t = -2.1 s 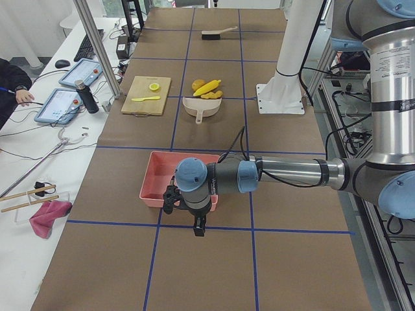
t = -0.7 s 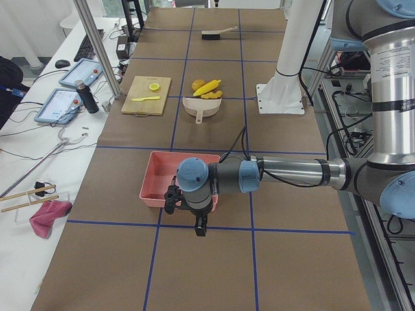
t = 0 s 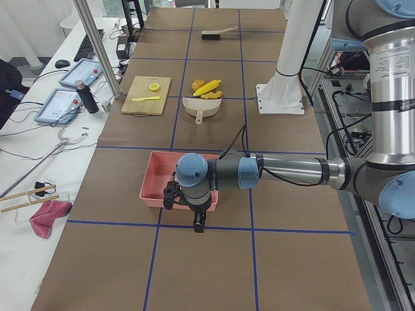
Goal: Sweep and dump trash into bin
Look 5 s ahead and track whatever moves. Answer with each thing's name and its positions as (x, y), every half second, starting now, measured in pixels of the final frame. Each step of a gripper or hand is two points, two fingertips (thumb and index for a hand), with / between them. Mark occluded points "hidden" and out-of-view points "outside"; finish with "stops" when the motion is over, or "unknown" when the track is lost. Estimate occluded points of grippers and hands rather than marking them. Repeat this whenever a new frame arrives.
beige hand brush with black bristles: (216, 34) (216, 34) (216, 34) (216, 34) (216, 34) (216, 34) (216, 34) (215, 36) (215, 37) (214, 46) (212, 56)
robot's left gripper: (202, 227)/(205, 203) (194, 203)/(201, 182) (179, 159)/(191, 144) (183, 125)/(198, 115) (188, 106)/(203, 99) (196, 92)/(213, 88) (197, 89)/(214, 90) (198, 95)/(212, 97) (198, 103)/(212, 103) (196, 109)/(209, 109) (195, 114)/(207, 114)
robot's right gripper: (220, 9)/(220, 4) (221, 16)/(221, 12) (221, 24)/(221, 19) (226, 31)/(227, 26) (231, 31)/(232, 25) (232, 32)/(233, 26) (233, 34)/(233, 28) (234, 35)/(234, 33) (233, 36)/(233, 34) (226, 39)/(226, 37) (226, 51)/(226, 49)

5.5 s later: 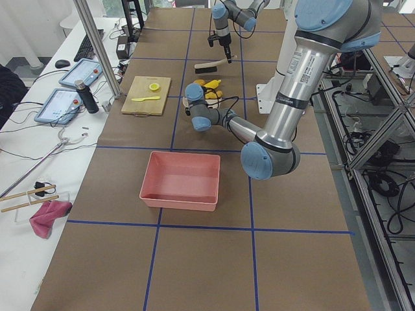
beige hand brush with black bristles: (211, 65) (212, 71) (213, 76) (214, 82) (214, 86) (215, 90) (212, 90) (205, 85) (198, 74) (196, 59) (198, 41)
yellow corn cob: (207, 87) (207, 87) (208, 88) (213, 92) (214, 95) (215, 98) stops
yellow-brown toy potato: (198, 85) (198, 85) (198, 85) hidden hidden (191, 100) stops
robot's right gripper: (231, 64)/(230, 62) (234, 70)/(233, 68) (233, 75)/(232, 73) (233, 81)/(233, 79) (233, 86)/(232, 83) (231, 90)/(230, 88) (227, 90)/(227, 88) (221, 87)/(220, 85) (217, 77)/(217, 75) (214, 57)/(214, 55) (217, 40)/(217, 38)

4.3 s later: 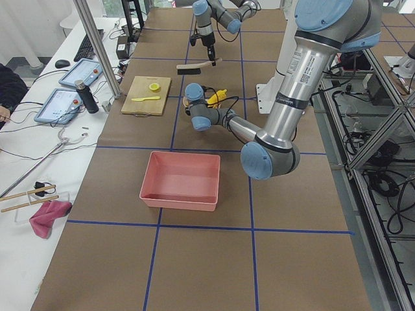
beige hand brush with black bristles: (195, 67) (197, 49) (199, 33) (201, 37) (203, 41) (208, 53) (212, 65) (215, 74) (215, 81) (212, 79) (209, 75)
yellow corn cob: (215, 98) (214, 99) (212, 100) (210, 98) stops
robot's right gripper: (215, 67)/(216, 65) (214, 48)/(214, 46) (219, 32)/(219, 30) (222, 26)/(222, 24) (223, 39)/(223, 37) (229, 55)/(229, 52) (232, 65)/(232, 63) (235, 73)/(235, 71) (233, 81)/(233, 79) (232, 87)/(232, 84) (228, 85)/(229, 82)

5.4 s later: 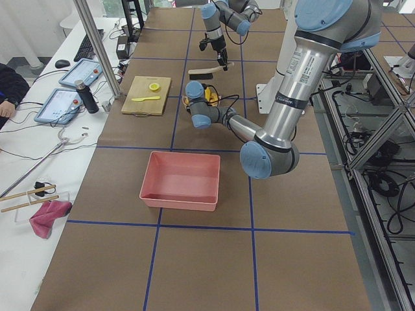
beige hand brush with black bristles: (207, 72) (208, 55) (210, 39) (213, 31) (216, 30) (217, 31) stops
beige dustpan: (201, 104) (196, 100) (192, 95) (185, 101) (177, 117) (169, 135) (161, 154) (154, 169) (158, 160) (162, 151) (168, 141)
yellow corn cob: (207, 97) (203, 93) (198, 89) hidden hidden hidden hidden (171, 158) hidden hidden hidden
yellow-brown toy potato: (189, 99) (185, 95) (181, 91) (176, 97) (171, 112) (164, 128) (157, 145) (152, 160) (157, 166) (163, 172) (163, 176)
knobbly toy ginger root: (209, 100) (206, 96) (202, 91) hidden hidden hidden hidden (157, 159) (166, 169) (176, 178) (180, 182)
robot's left gripper: (198, 113)/(204, 113) (199, 108)/(204, 107) (192, 103)/(198, 103) (184, 106)/(190, 106) (184, 125)/(190, 124) (184, 155)/(191, 153) (176, 188)/(185, 187) (158, 183)/(166, 186) (153, 170)/(160, 175) (159, 165)/(166, 169) (171, 154)/(179, 157)
robot's right gripper: (227, 72)/(228, 70) (223, 54)/(224, 52) (226, 35)/(226, 33) (235, 28)/(234, 26) (235, 28)/(235, 26) (234, 30)/(234, 28) (235, 30)/(234, 29) (235, 30)/(234, 26) (231, 23)/(231, 19) (228, 13)/(229, 8) (230, 6)/(230, 0)

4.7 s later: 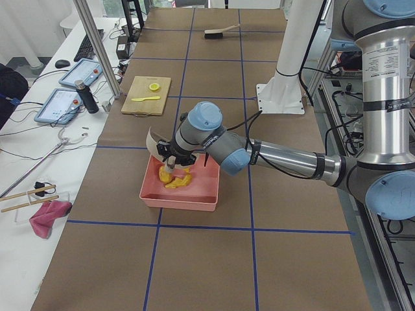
beige dustpan: (163, 148) (171, 137) (179, 126) (192, 106) (203, 89) (207, 94) (210, 99) (210, 102) (207, 104) (206, 105) (204, 105)
robot's left gripper: (164, 160)/(171, 164) (174, 152)/(181, 155) (180, 142)/(188, 144) (184, 118)/(192, 118) (200, 102)/(206, 102) (211, 104)/(216, 104) (210, 108)/(216, 109) (203, 112)/(208, 113) stops

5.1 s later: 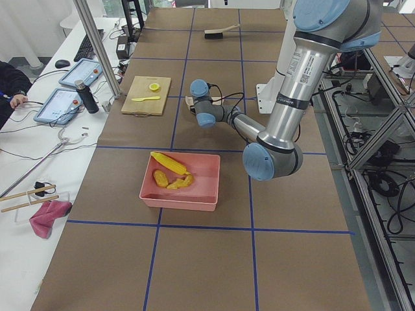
person's hand: (19, 104)/(27, 100) (22, 102)/(30, 98) (25, 100)/(33, 96) (26, 100)/(34, 96) (28, 100)/(34, 97) stops
robot's left gripper: (202, 113)/(207, 113) (200, 114)/(206, 114) (201, 114)/(206, 114) (201, 114)/(206, 114) (201, 114)/(206, 115) (198, 115)/(211, 115) (198, 113)/(214, 114) (184, 111)/(201, 111) (173, 128)/(187, 120) (159, 142)/(169, 128) (162, 179)/(169, 161)

